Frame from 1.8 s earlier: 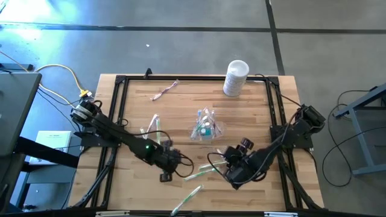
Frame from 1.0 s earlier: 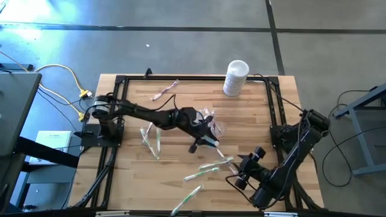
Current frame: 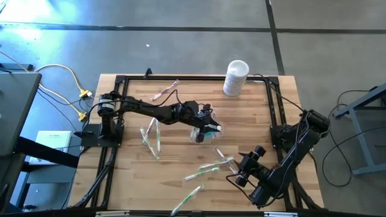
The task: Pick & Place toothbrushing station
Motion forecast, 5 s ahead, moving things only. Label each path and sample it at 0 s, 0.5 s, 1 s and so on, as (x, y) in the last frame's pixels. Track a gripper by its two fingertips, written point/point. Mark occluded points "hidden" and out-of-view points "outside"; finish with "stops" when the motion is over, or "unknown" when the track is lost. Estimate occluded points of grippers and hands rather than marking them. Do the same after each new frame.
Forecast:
small teal bottle with white cap: (213, 127) (218, 136) (221, 140) (223, 142) (224, 142) hidden hidden hidden hidden hidden hidden
robot's left gripper: (220, 127)/(219, 130) (219, 127)/(218, 133) (218, 126)/(217, 133) (207, 125)/(206, 133) (175, 126)/(176, 134) (167, 130)/(168, 137) stops
robot's right gripper: (235, 159)/(239, 153) (234, 159)/(239, 153) (235, 159)/(239, 152) (237, 152)/(239, 146) (225, 150)/(225, 143) (224, 147)/(223, 141) (223, 150)/(221, 143) (225, 148)/(223, 142) (226, 149)/(223, 143) (226, 151)/(223, 145) (227, 152)/(224, 146)

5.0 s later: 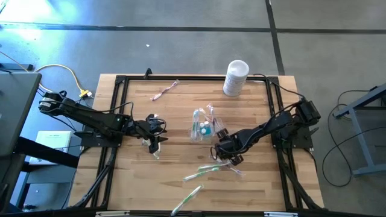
robot's right gripper: (227, 152)/(224, 146) (228, 153)/(224, 147) (225, 152)/(221, 147) (224, 154)/(219, 147) (227, 158)/(220, 148) (226, 158)/(222, 148) (223, 160)/(218, 150) (227, 157)/(221, 147) (231, 154)/(224, 145) (232, 149)/(225, 141) (232, 147)/(227, 140)

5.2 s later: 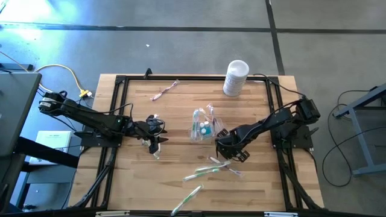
small teal bottle with white cap: hidden hidden (217, 142) (209, 133) (209, 127) (208, 126) (206, 128) stops
robot's right gripper: (231, 147)/(228, 144) (228, 145)/(227, 142) (214, 140)/(214, 136) (204, 131)/(206, 128) (206, 123)/(208, 121) (206, 122)/(209, 120) (200, 130)/(203, 125) (198, 132)/(203, 124) (207, 148)/(209, 138) (233, 173)/(234, 165) (240, 177)/(241, 168)

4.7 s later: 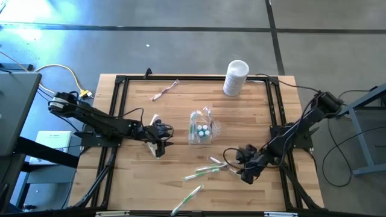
wrapped purple toothbrush: (226, 166) (225, 166) (227, 166) (235, 161) (239, 151) (228, 143) (218, 134) (209, 126) (206, 125) (206, 127) (205, 130)
robot's left gripper: (173, 137)/(174, 143) (173, 137)/(174, 144) (173, 137)/(174, 144) (173, 137)/(174, 144) (174, 137)/(175, 144) (174, 137)/(175, 143) (174, 139)/(175, 145) (172, 144)/(174, 150) (170, 149)/(171, 156) stops
robot's right gripper: (237, 173)/(239, 164) (238, 178)/(239, 169) (239, 173)/(239, 170) (253, 167)/(253, 166) (258, 158)/(258, 158) (248, 145)/(248, 145) (236, 122)/(236, 122) (219, 118)/(219, 118) (218, 119)/(217, 119) (216, 120)/(216, 120) (215, 122)/(214, 122)

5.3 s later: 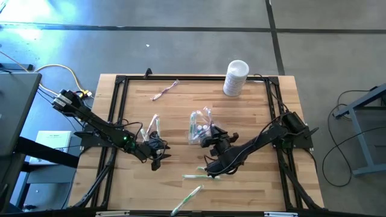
robot's left gripper: (170, 149)/(171, 155) (170, 149)/(171, 155) (170, 149)/(171, 155) (170, 149)/(171, 155) (170, 149)/(171, 155) (170, 150)/(171, 157) (169, 143)/(171, 150) (157, 129)/(163, 133) stops
robot's right gripper: (213, 125)/(212, 125) (205, 128)/(203, 129) (202, 130)/(200, 130) (201, 132)/(195, 133) (202, 127)/(197, 127) (212, 104)/(211, 99) (225, 120)/(228, 112) (233, 131)/(237, 125) (234, 127)/(238, 121) (232, 128)/(237, 122) (231, 129)/(235, 123)

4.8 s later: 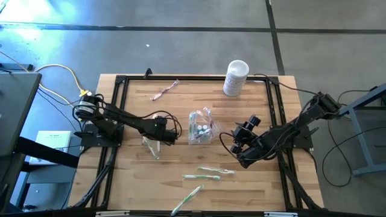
wrapped green toothbrush: (159, 135) (159, 135) (158, 138) (166, 142) (178, 161) (182, 163) (186, 165) (188, 166) (188, 167) (188, 168) (205, 157)
wrapped green toothbrush: (150, 143) (150, 143) (137, 138) stops
robot's left gripper: (156, 130)/(162, 133) (156, 132)/(160, 134) (159, 135)/(159, 135) (167, 142)/(167, 142) (178, 159)/(178, 159) (185, 160)/(185, 160) (190, 164)/(190, 164) (190, 165)/(190, 165) (191, 166)/(191, 166) (190, 165)/(191, 168) (190, 163)/(192, 172)
robot's right gripper: (231, 129)/(235, 123) (231, 129)/(235, 123) (230, 132)/(234, 126) (229, 135)/(233, 129) (219, 157)/(220, 150) (203, 164)/(203, 155) (194, 170)/(193, 162) (193, 169)/(192, 161) (193, 166)/(193, 165) (193, 166)/(193, 165) (206, 156)/(206, 155)

